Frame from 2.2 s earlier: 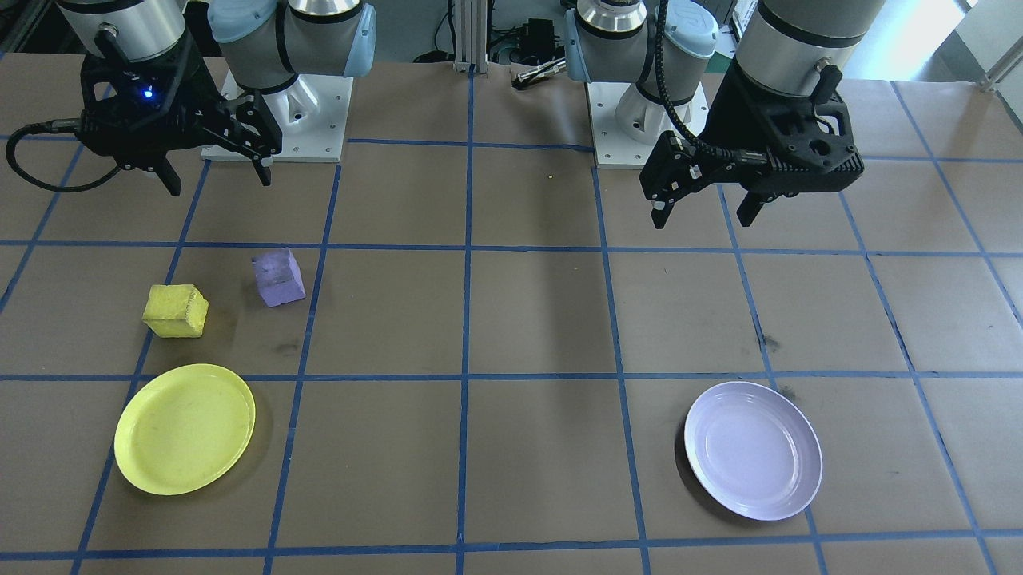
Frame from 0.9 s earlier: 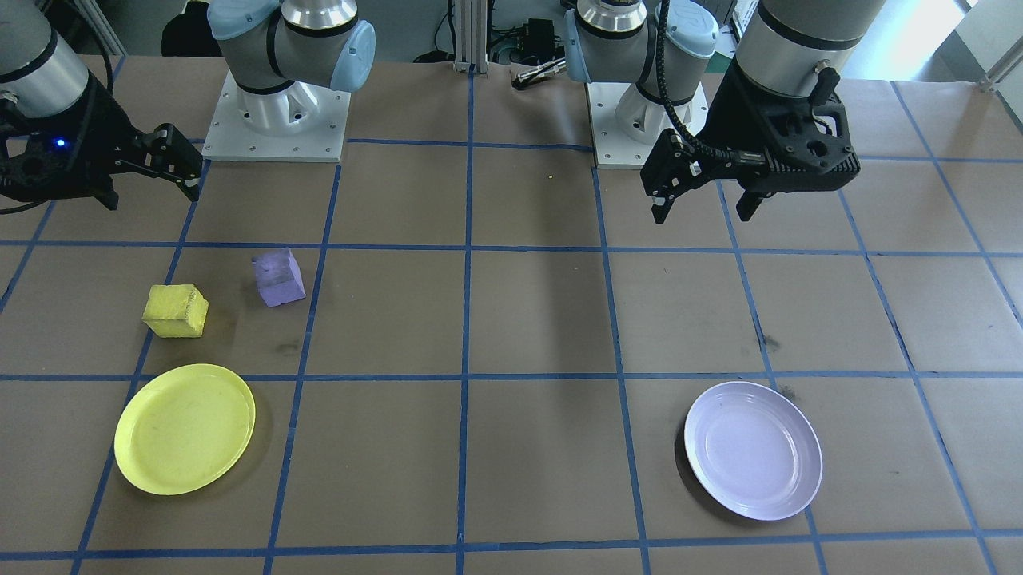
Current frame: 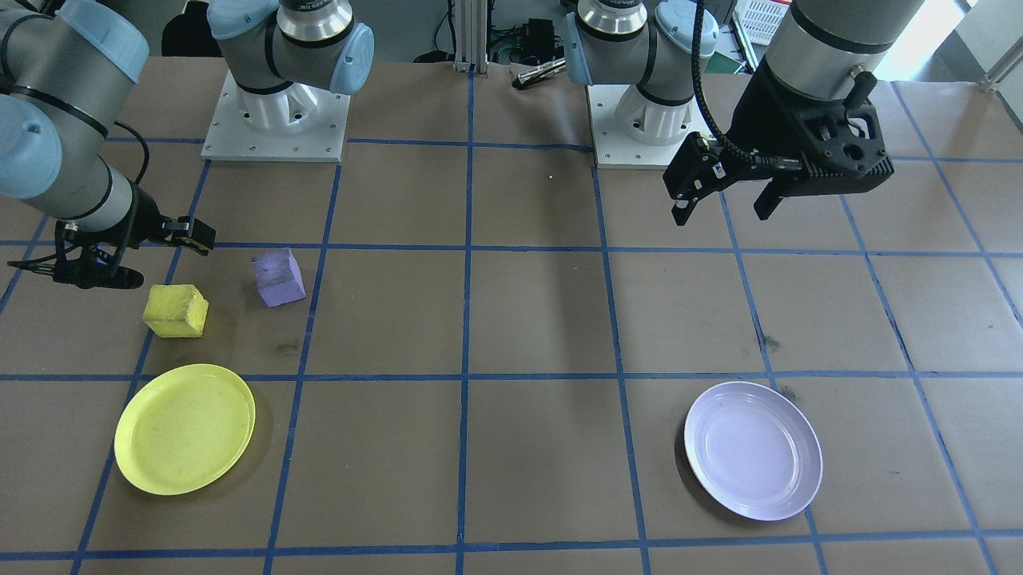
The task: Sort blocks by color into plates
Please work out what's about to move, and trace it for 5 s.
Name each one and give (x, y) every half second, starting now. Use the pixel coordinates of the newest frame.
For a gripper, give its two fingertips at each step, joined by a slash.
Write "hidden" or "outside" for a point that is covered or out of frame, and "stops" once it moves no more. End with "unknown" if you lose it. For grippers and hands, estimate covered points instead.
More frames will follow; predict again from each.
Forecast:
yellow foam block: (176, 310) (176, 310) (176, 311) (176, 313) (165, 321) (134, 341) (139, 370) (164, 402) (167, 412) stops
left gripper: (137, 281)/(209, 251) (149, 315)/(209, 276) (156, 330)/(207, 288) (161, 340)/(204, 297) (152, 350)/(192, 309) (113, 361)/(164, 325) (120, 390)/(170, 351) (154, 421)/(195, 377) (171, 405)/(214, 357) (195, 382)/(238, 331) (229, 348)/(266, 298)
right gripper: (679, 224)/(761, 219) (678, 217)/(757, 211) (679, 214)/(758, 207) (681, 212)/(760, 205) (684, 211)/(762, 203) (687, 211)/(767, 202) (696, 213)/(775, 203) (705, 216)/(783, 206) stops

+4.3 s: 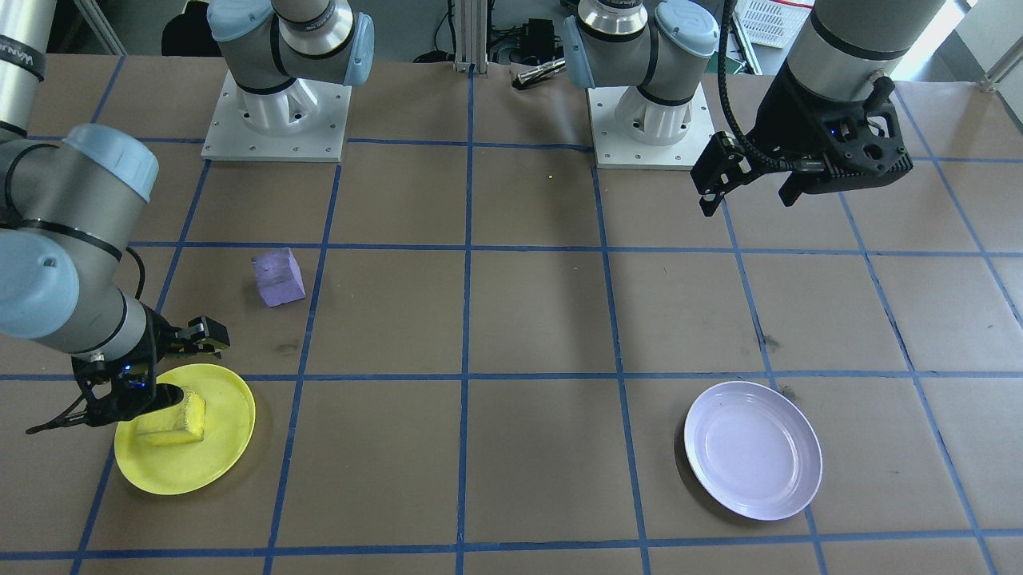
purple foam block: (278, 276) (278, 276) (278, 276) (278, 277) (279, 279) (279, 282) (289, 285) (347, 290) (429, 296) (511, 302) (535, 310)
left gripper: (181, 396)/(225, 345) (214, 363)/(254, 312) (248, 330)/(282, 280) (280, 299)/(308, 250) (278, 302)/(306, 255) (277, 305)/(303, 261) (280, 297)/(310, 262) (337, 296)/(363, 268) (423, 304)/(438, 279) (510, 312)/(513, 290) (530, 313)/(540, 293)

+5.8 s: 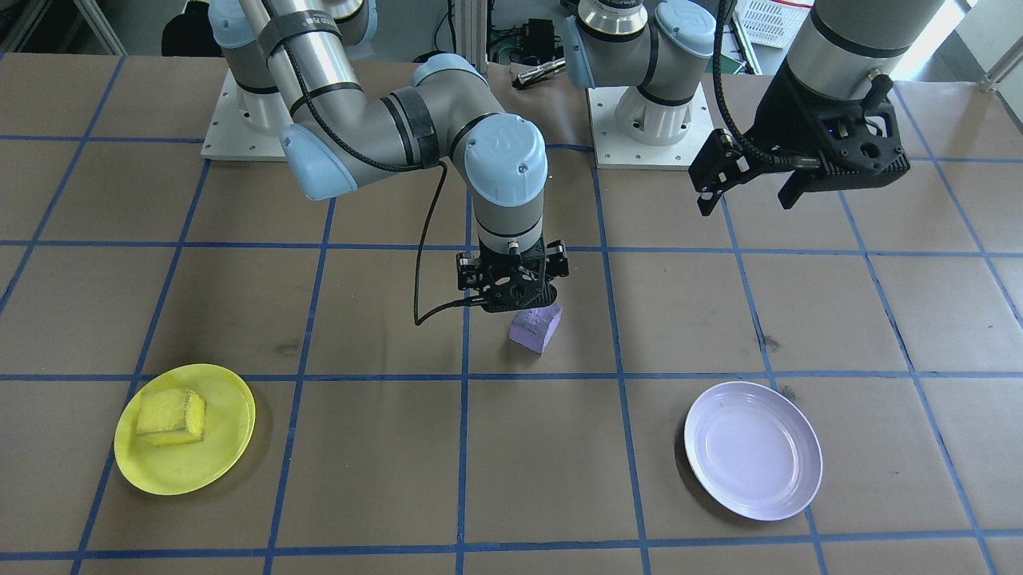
left gripper: (518, 310)/(548, 292) (395, 290)/(448, 271) (272, 271)/(347, 250) (208, 243)/(295, 225) (190, 210)/(283, 196) (176, 205)/(270, 200) stops
right gripper: (705, 214)/(786, 208) (688, 202)/(769, 210) (671, 189)/(752, 212) (625, 215)/(705, 244) (555, 272)/(632, 302) (529, 298)/(595, 326) (517, 312)/(574, 338) (516, 315)/(570, 341) (515, 317)/(566, 344) (516, 322)/(562, 346) (518, 327)/(558, 347)

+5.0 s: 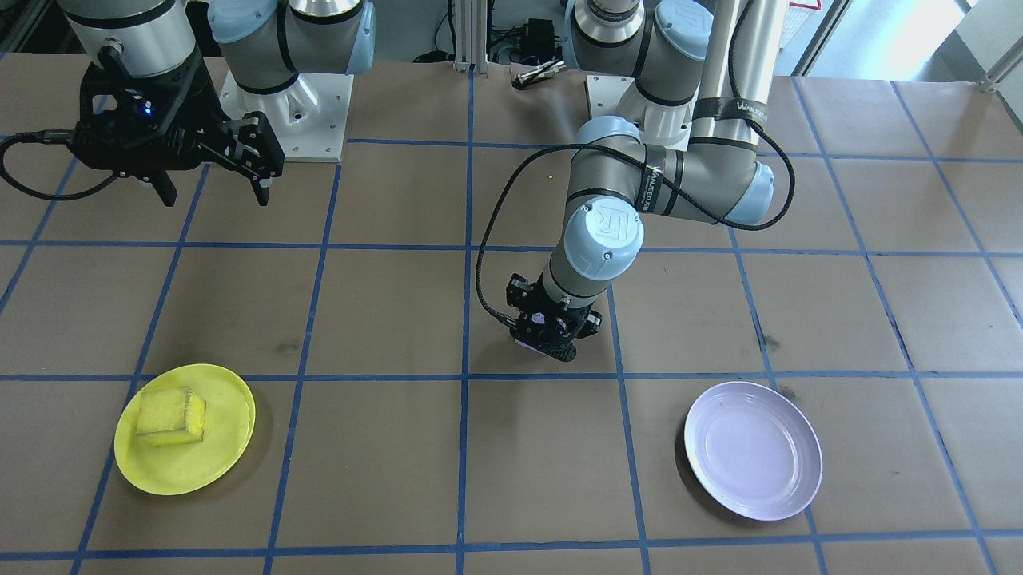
purple foam block: (539, 324) (604, 353) (669, 381) (721, 406) (744, 421) (766, 437) (761, 438) (751, 436) stops
right gripper: (518, 327)/(558, 347) (584, 351)/(625, 373) (651, 375)/(692, 400) (705, 395)/(745, 424) (732, 407)/(766, 443) (759, 418)/(787, 462) (753, 420)/(788, 467) (741, 420)/(785, 470) (728, 412)/(782, 461) (703, 362)/(773, 394) (678, 313)/(764, 327)

